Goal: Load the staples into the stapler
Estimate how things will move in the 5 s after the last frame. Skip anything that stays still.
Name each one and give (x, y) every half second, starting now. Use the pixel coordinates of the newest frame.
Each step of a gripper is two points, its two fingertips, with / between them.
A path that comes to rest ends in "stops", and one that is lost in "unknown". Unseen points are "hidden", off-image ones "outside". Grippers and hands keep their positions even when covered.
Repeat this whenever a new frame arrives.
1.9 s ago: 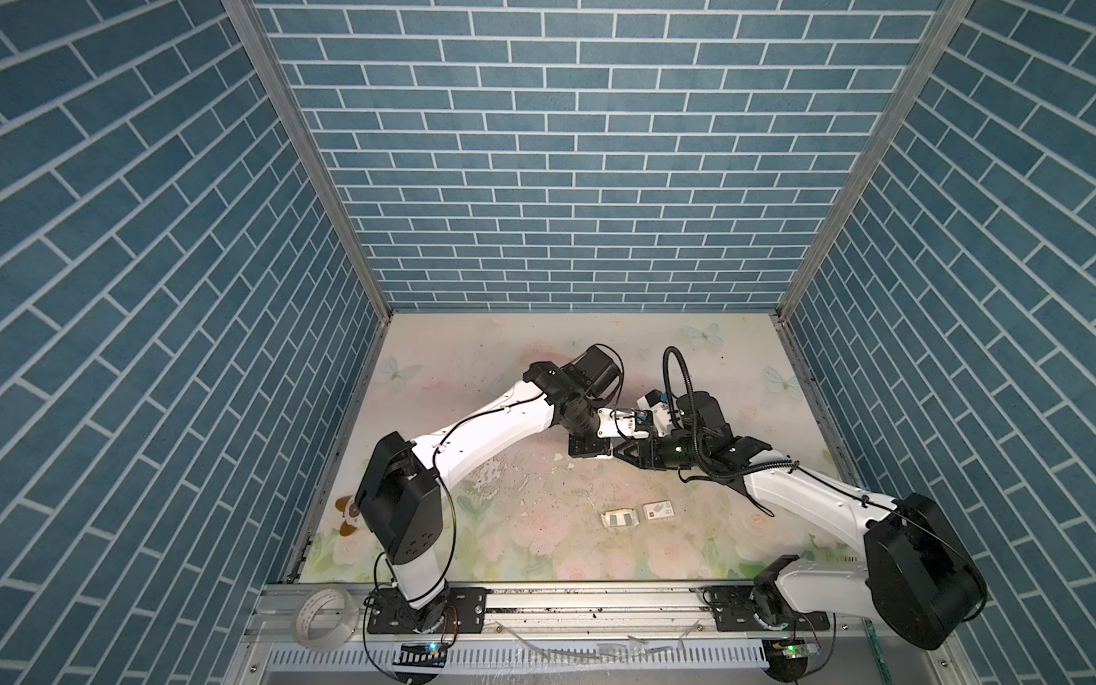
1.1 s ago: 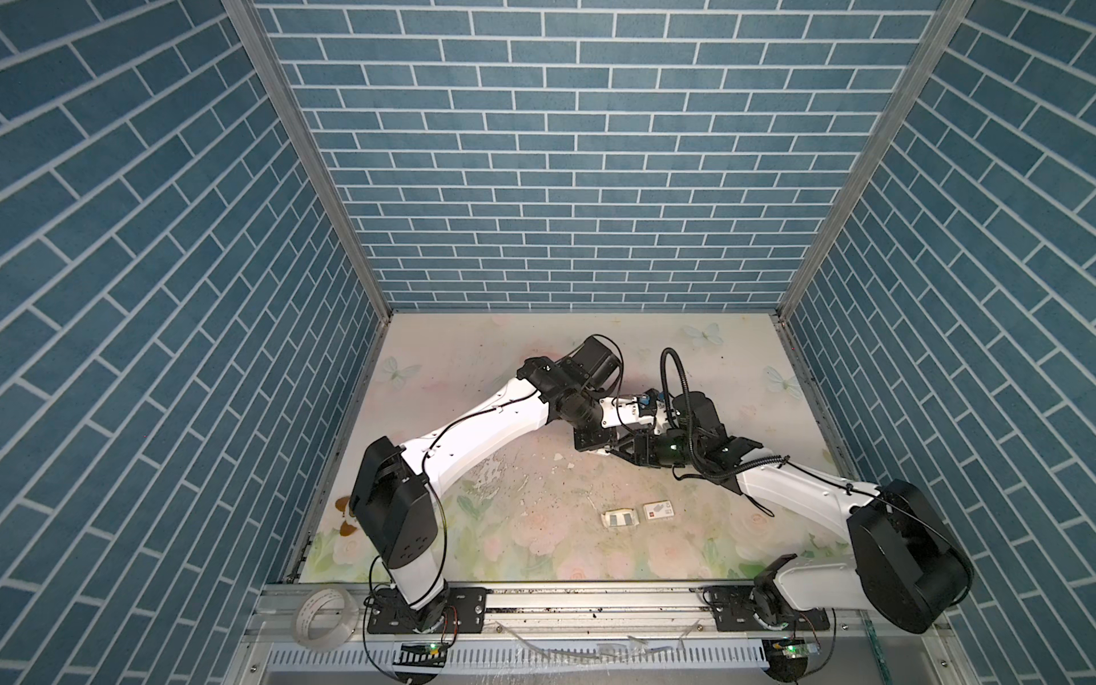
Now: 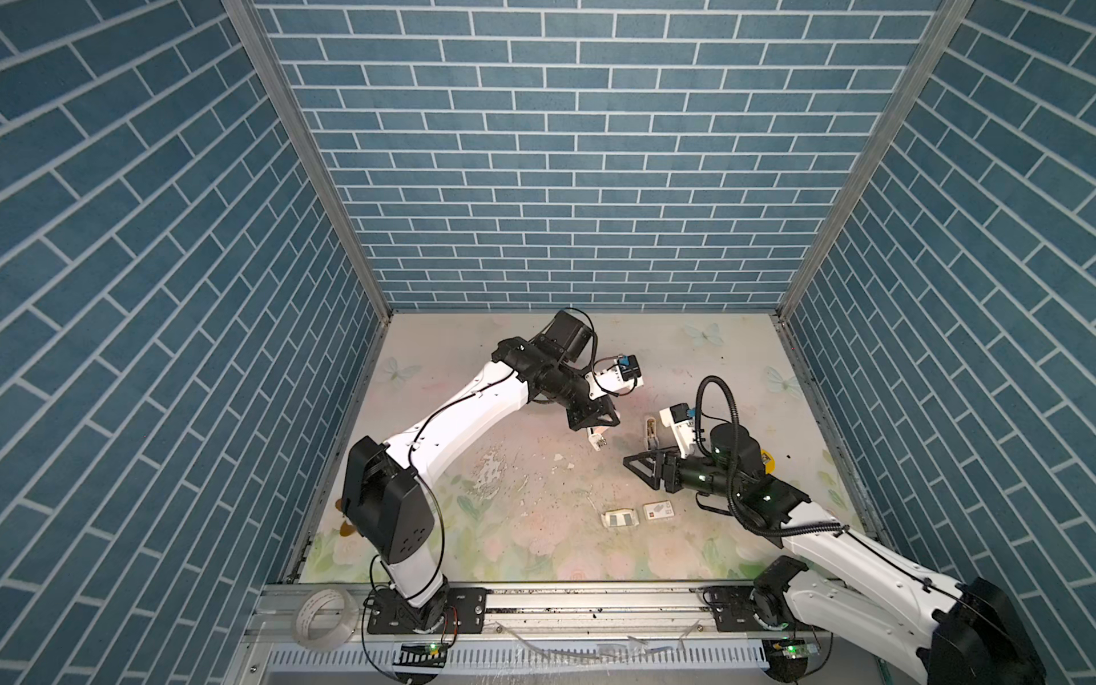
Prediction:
small pink and white stapler: (596, 435) (615, 445) (622, 447) (622, 447) (626, 439) (625, 431) (613, 433) (603, 440) stops
robot's left gripper: (615, 413)/(617, 423) (631, 423)/(632, 431) (638, 424)/(639, 431) (639, 423)/(640, 430) (625, 403)/(631, 427) (523, 351)/(550, 370) (495, 364)/(524, 380) (497, 369)/(525, 385) stops
robot's right gripper: (624, 461)/(637, 457) (620, 454)/(632, 444) (612, 451)/(619, 443) (609, 447)/(612, 441) (611, 444)/(615, 440) (612, 435)/(620, 433) (603, 431)/(613, 430) (590, 444)/(601, 442) (591, 446)/(604, 444) (589, 447)/(607, 443) (598, 453)/(616, 449)

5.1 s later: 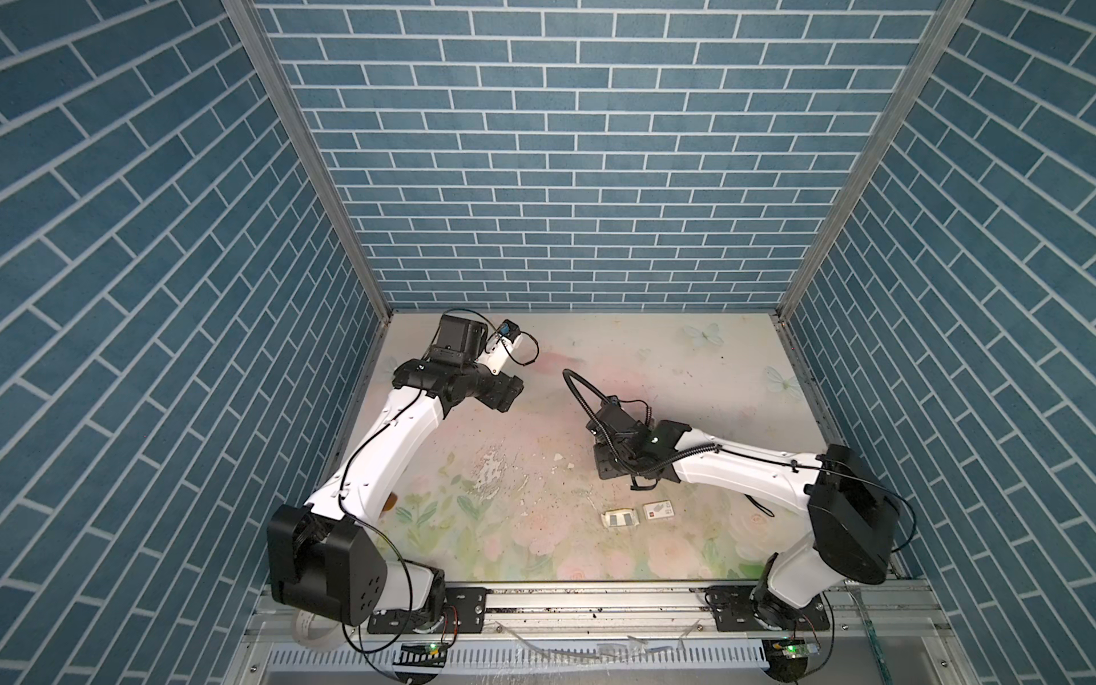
robot's left gripper: (491, 369)/(521, 389) (502, 378)/(529, 398) (509, 384)/(535, 403) stops
robot's right gripper: (599, 459)/(616, 455) (599, 498)/(613, 496) (611, 508)/(622, 507) stops

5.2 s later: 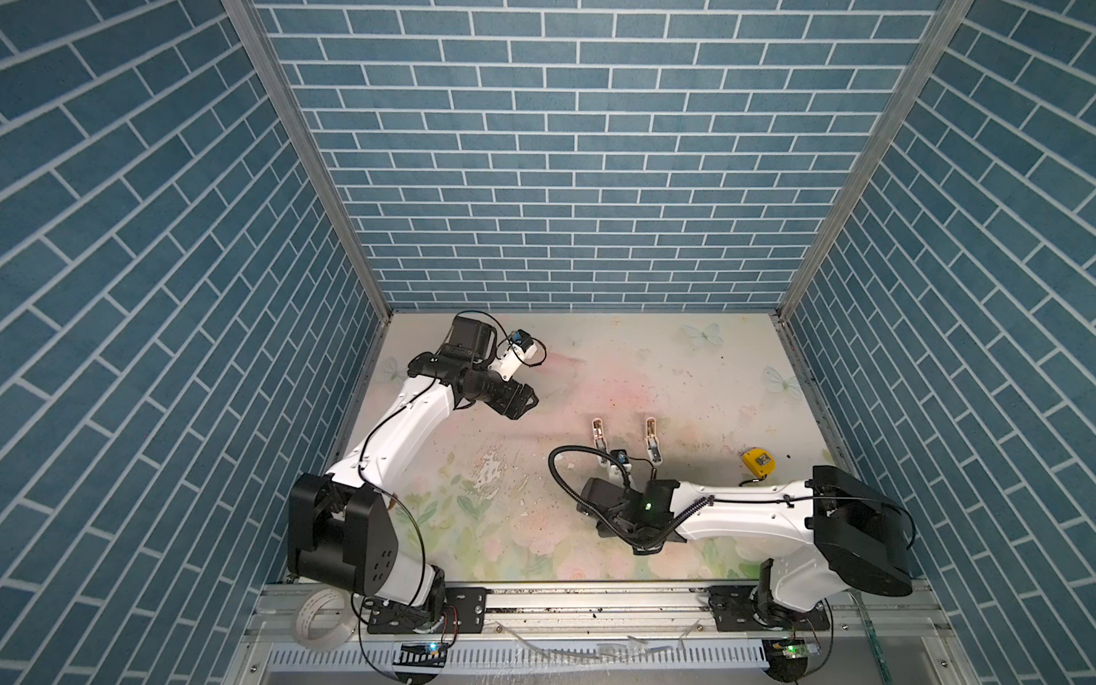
robot's right gripper: (610, 511)/(615, 510) (612, 490)/(617, 490) (610, 445)/(615, 445) (601, 437)/(606, 436) (599, 441)/(604, 440) stops

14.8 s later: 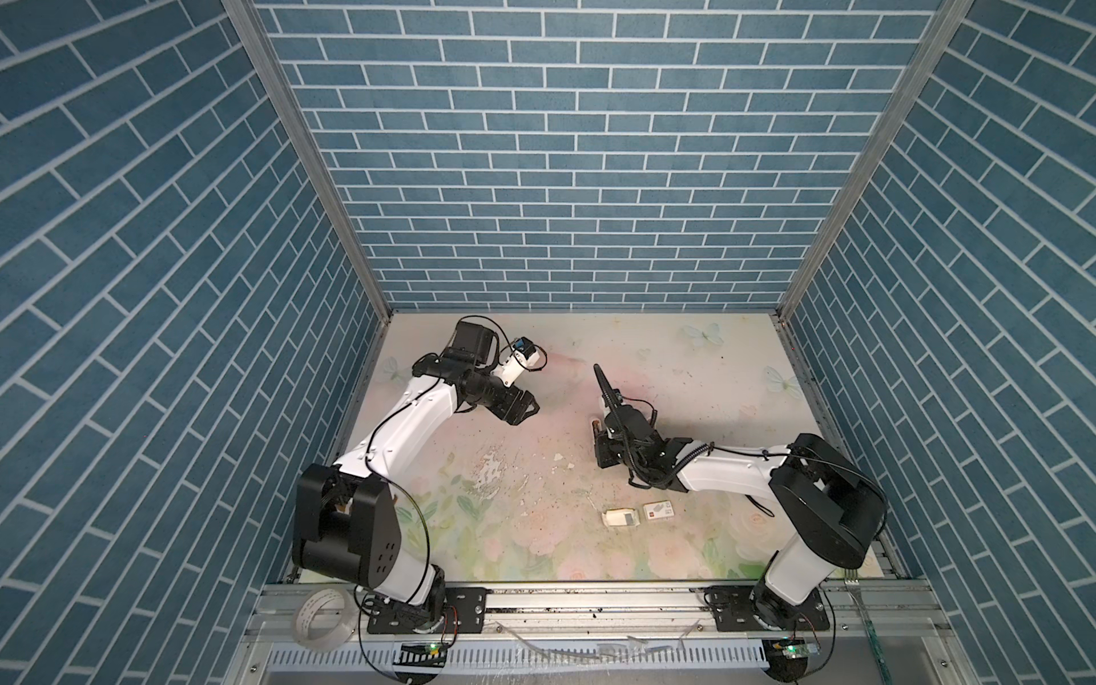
robot's right gripper: (597, 437)/(601, 436) (598, 442)/(602, 441) (599, 444)/(602, 443) (602, 447)/(606, 446) (598, 440)/(607, 438) (621, 473)/(633, 470) (619, 509)/(631, 507) (620, 518)/(629, 516) stops

